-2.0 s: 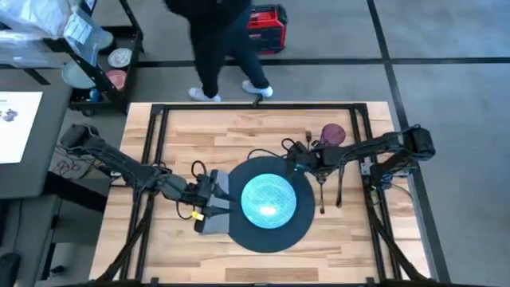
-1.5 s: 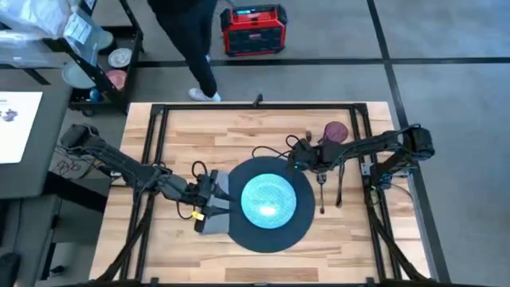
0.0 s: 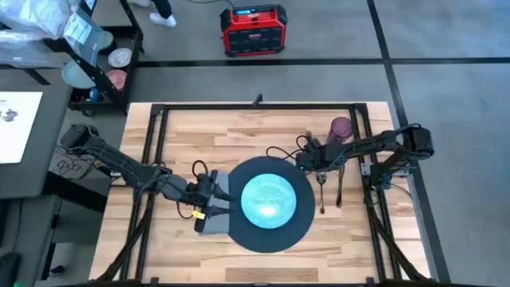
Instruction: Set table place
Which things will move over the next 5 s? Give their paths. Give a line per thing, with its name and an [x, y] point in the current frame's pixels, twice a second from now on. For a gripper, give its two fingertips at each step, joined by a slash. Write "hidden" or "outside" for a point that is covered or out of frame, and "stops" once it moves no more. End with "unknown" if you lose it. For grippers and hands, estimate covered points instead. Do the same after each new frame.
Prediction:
right gripper: [303, 163]/[307, 170] [301, 157]/[311, 159] [302, 152]/[313, 153] [303, 149]/[314, 149] [304, 147]/[314, 147] [304, 147]/[313, 147] [305, 148]/[311, 148] [307, 148]/[310, 148] [305, 147]/[308, 147] [303, 145]/[306, 145] [301, 143]/[304, 143]

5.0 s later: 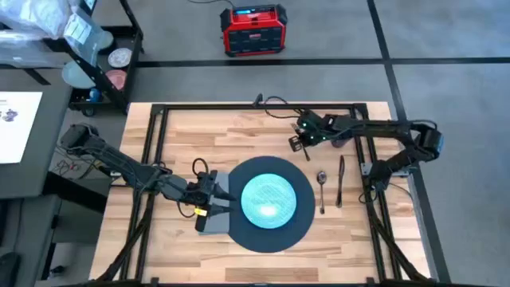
dark metal fork: [303, 143] [270, 148] [249, 176] [231, 195] [226, 202] [223, 199] [217, 203] [214, 207] stops
left gripper: [237, 199]/[235, 210] [237, 199]/[235, 210] [237, 199]/[235, 210] [236, 199]/[233, 211] [222, 234]/[215, 245] [218, 235]/[211, 246] [211, 245]/[201, 257] [212, 244]/[204, 255] [215, 240]/[208, 251] [217, 236]/[211, 247] [224, 222]/[221, 232]
right gripper: [301, 143]/[304, 143] [269, 151]/[272, 150] [249, 180]/[252, 179] [229, 197]/[232, 195] [224, 203]/[226, 201] [222, 200]/[225, 198] [217, 205]/[219, 203] [213, 206]/[215, 205] [216, 201]/[220, 203] [220, 196]/[224, 202] [231, 201]/[234, 215]

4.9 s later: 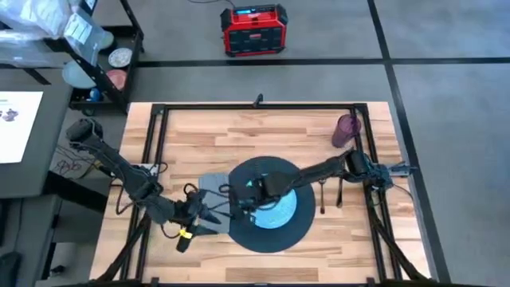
left gripper: [222, 223]/[218, 233] [236, 216]/[230, 226] [236, 215]/[232, 221] [235, 216]/[229, 228] [233, 242]/[226, 253] [229, 273]/[222, 281] [225, 261]/[218, 268] [211, 265]/[203, 272] [210, 249]/[204, 257] [216, 216]/[213, 225] [212, 208]/[209, 220]
right gripper: [229, 203]/[232, 216] [241, 197]/[241, 211] [243, 197]/[243, 213] [242, 185]/[244, 201] [238, 182]/[242, 197] [232, 181]/[239, 195] [222, 203]/[231, 214] [224, 184]/[238, 195] [238, 166]/[255, 177] [264, 160]/[281, 172] [274, 166]/[289, 180]

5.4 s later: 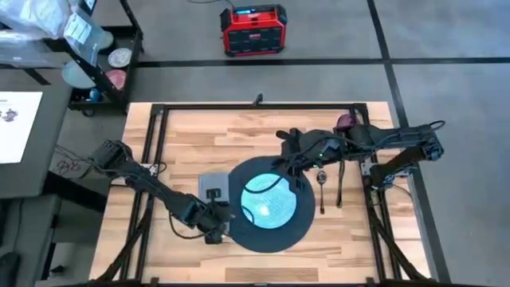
left gripper: [218, 207]/[216, 220] [222, 207]/[219, 222] [225, 206]/[222, 220] [224, 206]/[222, 220] [223, 206]/[221, 219] [222, 206]/[221, 218] [223, 207]/[221, 217] [223, 206]/[222, 214] [224, 201]/[223, 207] [225, 196]/[224, 201] [226, 192]/[226, 195]
right gripper: [272, 167]/[284, 182] [272, 167]/[284, 182] [272, 167]/[284, 182] [271, 167]/[284, 181] [271, 166]/[284, 181] [270, 166]/[283, 181] [269, 167]/[282, 182] [270, 167]/[283, 183] [275, 164]/[287, 180] [279, 162]/[291, 178] [283, 161]/[294, 178]

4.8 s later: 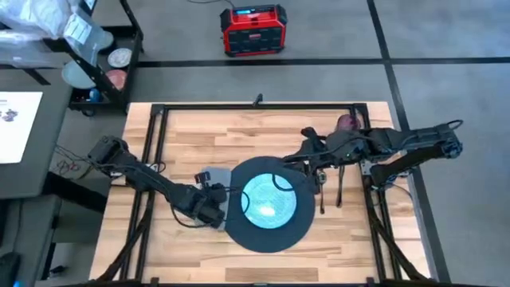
dark metal fork: hidden [226, 187] [222, 190] [222, 192] [218, 194] [202, 187] [186, 180] [194, 187] [202, 197] [207, 204] [205, 212]
left gripper: [226, 193]/[225, 197] [228, 190]/[227, 193] [225, 191]/[224, 193] [222, 199]/[221, 202] [219, 201]/[218, 203] [206, 193]/[205, 195] [192, 185]/[191, 187] [199, 191]/[197, 194] [206, 199]/[204, 201] [207, 203]/[206, 205] [204, 208]/[202, 211]

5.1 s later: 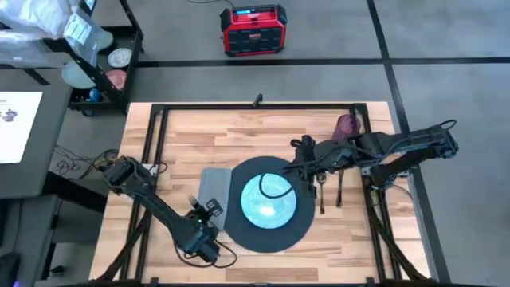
dark metal fork: [205, 214] hidden hidden hidden [218, 213] [216, 212] stops
left gripper: [203, 210]/[201, 212] [207, 206]/[205, 209] [211, 203]/[210, 206] [216, 203]/[215, 206] [222, 213]/[222, 216] [224, 217]/[223, 221] [218, 210]/[217, 213] [210, 207]/[209, 210] [202, 203]/[202, 207] [195, 200]/[195, 203] [196, 200]/[197, 203]
right gripper: [280, 169]/[290, 186] [280, 167]/[290, 184] [280, 166]/[290, 183] [279, 168]/[289, 184] [278, 189]/[285, 202] [250, 213]/[253, 223] [228, 209]/[231, 222] [224, 206]/[225, 220] [222, 206]/[224, 219] [221, 206]/[222, 218] [217, 206]/[218, 214]

